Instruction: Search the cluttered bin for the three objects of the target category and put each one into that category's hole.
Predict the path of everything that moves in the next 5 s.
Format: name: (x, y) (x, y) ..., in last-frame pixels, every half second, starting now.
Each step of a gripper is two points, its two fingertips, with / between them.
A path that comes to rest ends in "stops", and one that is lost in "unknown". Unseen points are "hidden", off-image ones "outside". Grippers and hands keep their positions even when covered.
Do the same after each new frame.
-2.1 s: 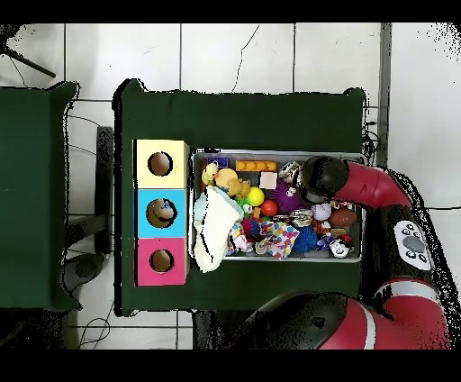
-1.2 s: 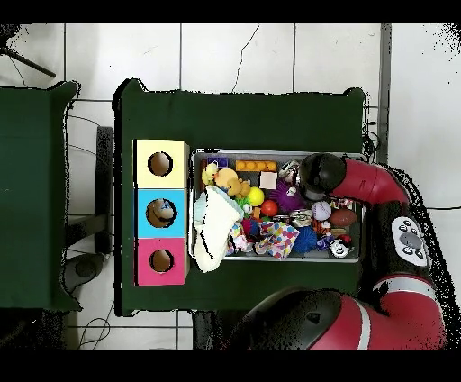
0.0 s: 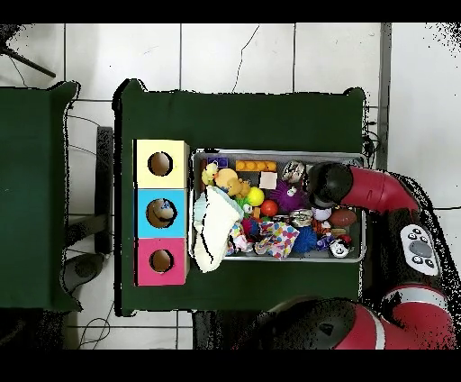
gripper: (313, 184)/(326, 185) (319, 188)/(333, 190) (316, 192)/(329, 194) (316, 194)/(329, 196) (319, 195)/(332, 197) (319, 195)/(332, 197) (321, 196)/(334, 198) stops

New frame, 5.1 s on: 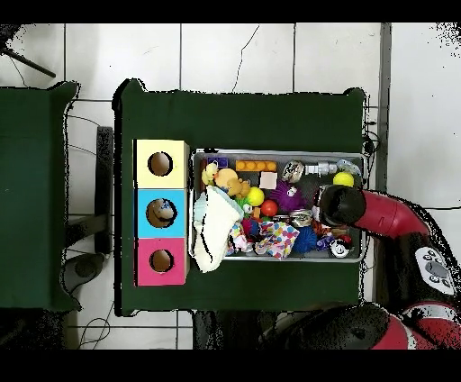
small polka-dot cloth: hidden hidden hidden (332, 200) (326, 199) (320, 198) (314, 197) stops
gripper: (324, 197)/(336, 199) (326, 197)/(337, 199) (327, 197)/(338, 199) (322, 205)/(332, 207) (318, 210)/(318, 210) (316, 216)/(316, 216) (313, 219)/(313, 219) (306, 236)/(306, 236) (285, 261)/(285, 261) (278, 268)/(278, 268) (298, 242)/(298, 242)

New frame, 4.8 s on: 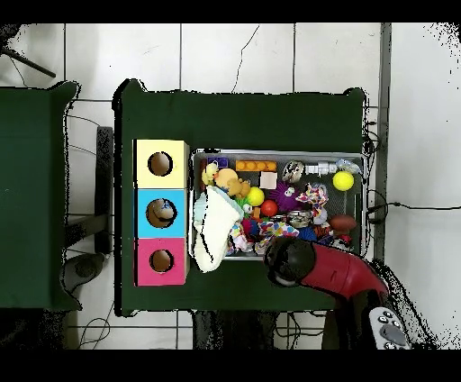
small polka-dot cloth: (314, 197) (314, 197) (314, 197) (314, 197) (314, 197) (315, 196) (317, 191) (315, 190) (300, 195) (287, 206) (277, 229)
gripper: (284, 260)/(284, 260) (303, 237)/(303, 237) (313, 222)/(318, 223) (315, 220)/(329, 224) (316, 209)/(329, 213) (312, 205)/(325, 209) (322, 199)/(322, 199) (320, 198)/(320, 198) (309, 204)/(309, 204) (296, 220)/(296, 220) (285, 239)/(285, 239)

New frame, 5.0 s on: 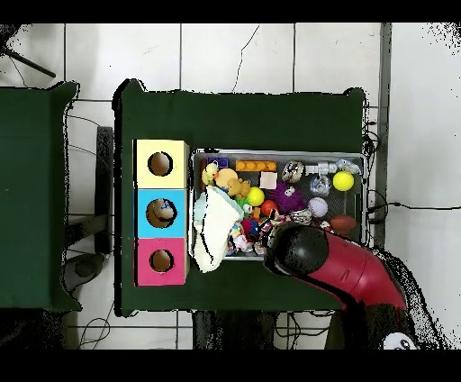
small polka-dot cloth: (277, 229) (281, 227) (294, 217) stops
gripper: (285, 239)/(285, 239) (270, 243)/(283, 247) (268, 243)/(282, 248) (287, 226)/(301, 231) (313, 199)/(327, 204) (314, 187)/(328, 191) (302, 185)/(315, 189) (296, 185)/(308, 189) (301, 186)/(314, 189) (313, 180)/(327, 184) (321, 173)/(335, 177)

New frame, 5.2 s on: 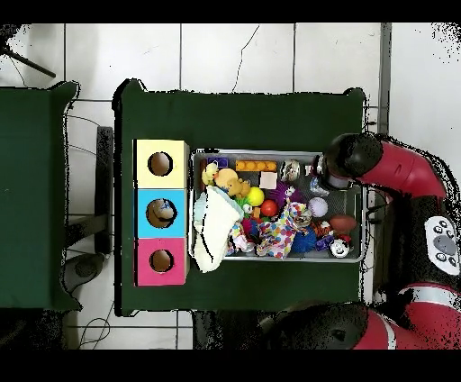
gripper: (319, 172)/(333, 175) (308, 173)/(321, 176) (305, 171)/(318, 175) (309, 166)/(323, 169) (309, 166)/(323, 169) (312, 166)/(326, 169) (313, 173)/(327, 174) (305, 195)/(319, 196) (305, 207)/(318, 208) (312, 204)/(326, 206) (313, 201)/(326, 203)

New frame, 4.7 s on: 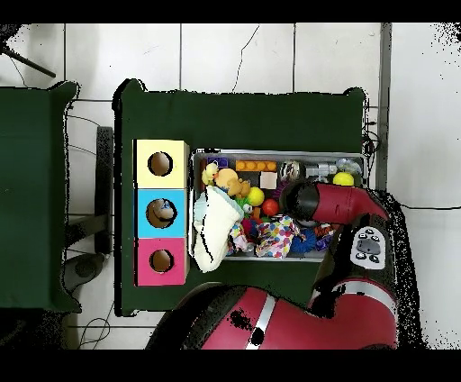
gripper: (312, 204)/(326, 205) (312, 198)/(326, 200) (310, 194)/(324, 197) (309, 192)/(323, 194) (310, 190)/(324, 192) (312, 189)/(325, 191) (326, 193)/(326, 193) (326, 192)/(326, 192) (326, 192)/(326, 192) (321, 192)/(321, 192) (320, 200)/(320, 200)

